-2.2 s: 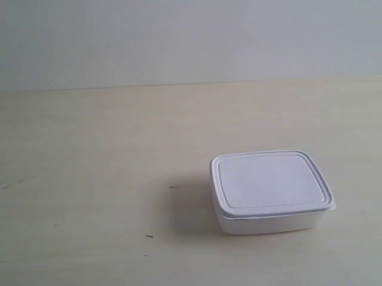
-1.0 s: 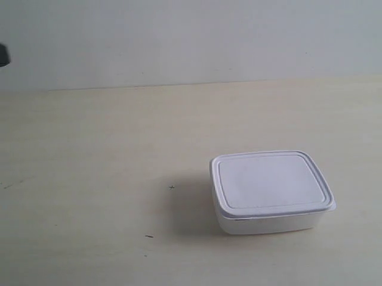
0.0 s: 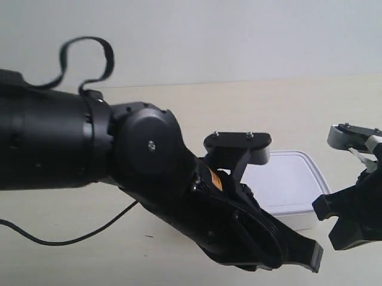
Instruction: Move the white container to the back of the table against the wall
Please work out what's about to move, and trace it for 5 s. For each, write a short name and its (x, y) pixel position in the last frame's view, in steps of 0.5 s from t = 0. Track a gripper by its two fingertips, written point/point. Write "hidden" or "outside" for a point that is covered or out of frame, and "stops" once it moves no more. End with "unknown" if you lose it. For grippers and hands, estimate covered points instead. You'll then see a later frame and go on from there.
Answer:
white lidded plastic container: (270, 192) (270, 192) (271, 191) (271, 185) (270, 178) (266, 166) (260, 148) (251, 134) (246, 125) (241, 116) (238, 109)
robot's left gripper: (277, 263)/(277, 263) (267, 271)/(267, 272) (250, 240)/(250, 240) (251, 224)/(251, 224) (247, 218)/(247, 218) (240, 204)/(240, 204) (241, 173)/(241, 173) (236, 169)/(237, 170) (243, 158)/(243, 158) (227, 133)/(227, 133) (221, 125)/(222, 125)
robot's right gripper: (334, 245)/(334, 245) (321, 250)/(321, 250) (311, 239)/(312, 239) (310, 220)/(310, 220) (310, 217)/(310, 217) (299, 190)/(299, 190) (285, 171)/(285, 171) (264, 157)/(265, 157) (253, 143)/(254, 143) (259, 137)/(259, 137) (254, 125)/(254, 125)

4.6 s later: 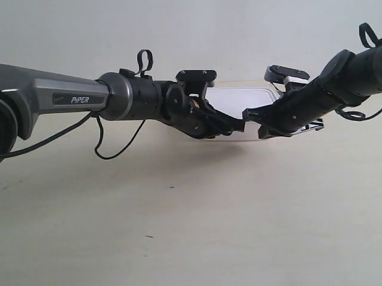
white lidded plastic container: (240, 114) (237, 108) (235, 101) (233, 98) (232, 94) (231, 91) (229, 87) stops
robot's left gripper: (222, 131)/(222, 131) (223, 124)/(223, 124) (216, 111)/(216, 111) (215, 109)/(215, 109) (213, 105)/(213, 105) (213, 102)/(214, 102) (213, 101)/(214, 101) (213, 101)/(214, 101) (213, 101)/(214, 101) (213, 102)/(214, 102) (214, 113)/(214, 113)
robot's right gripper: (258, 135)/(258, 135) (254, 125)/(254, 125) (252, 117)/(252, 117) (248, 109)/(249, 109) (249, 118)/(249, 118) (248, 105)/(248, 105) (243, 99)/(244, 99) (230, 103)/(231, 103) (232, 104)/(232, 104) (236, 99)/(237, 99) (232, 99)/(233, 99)

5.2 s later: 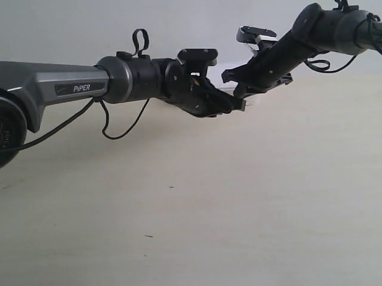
robot's left gripper: (225, 109)/(225, 109) (232, 102)/(232, 102) (172, 57)/(172, 57) (45, 90)/(45, 90) outside outside outside outside outside outside outside
robot's right gripper: (235, 97)/(235, 97) (254, 86)/(254, 86) (304, 62)/(305, 62) outside outside outside outside outside outside outside outside

